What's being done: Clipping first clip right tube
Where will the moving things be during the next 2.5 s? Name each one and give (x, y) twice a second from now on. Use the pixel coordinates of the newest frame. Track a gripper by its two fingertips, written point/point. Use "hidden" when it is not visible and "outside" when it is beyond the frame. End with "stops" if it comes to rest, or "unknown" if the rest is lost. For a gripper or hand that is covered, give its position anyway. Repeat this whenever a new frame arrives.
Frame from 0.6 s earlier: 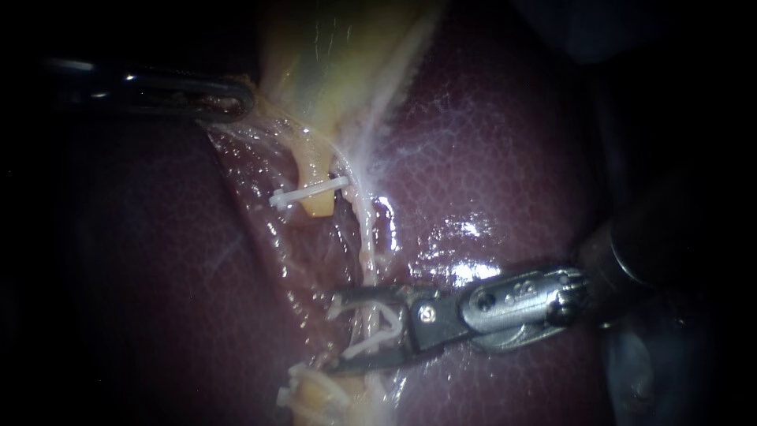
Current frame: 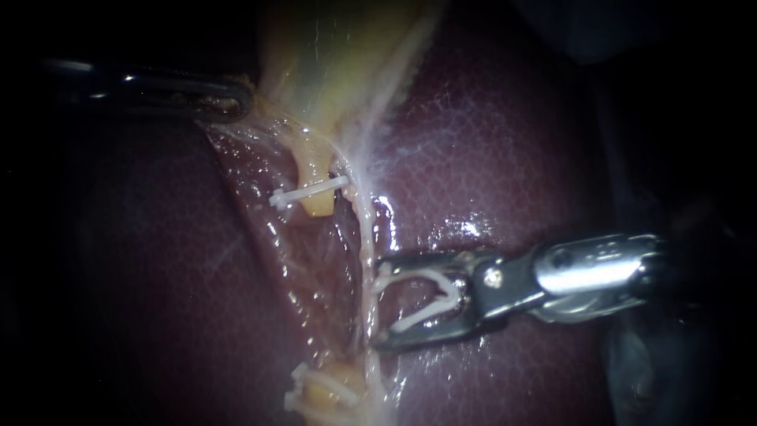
white surgical clip: (421, 297) (434, 288) (407, 310) (381, 333) (369, 343) (370, 348)
right gripper: (378, 264)/(373, 343) (394, 263)/(387, 330) (367, 288)/(362, 354) (341, 313)/(337, 377) (325, 324)/(325, 388) (320, 342)/(322, 379)

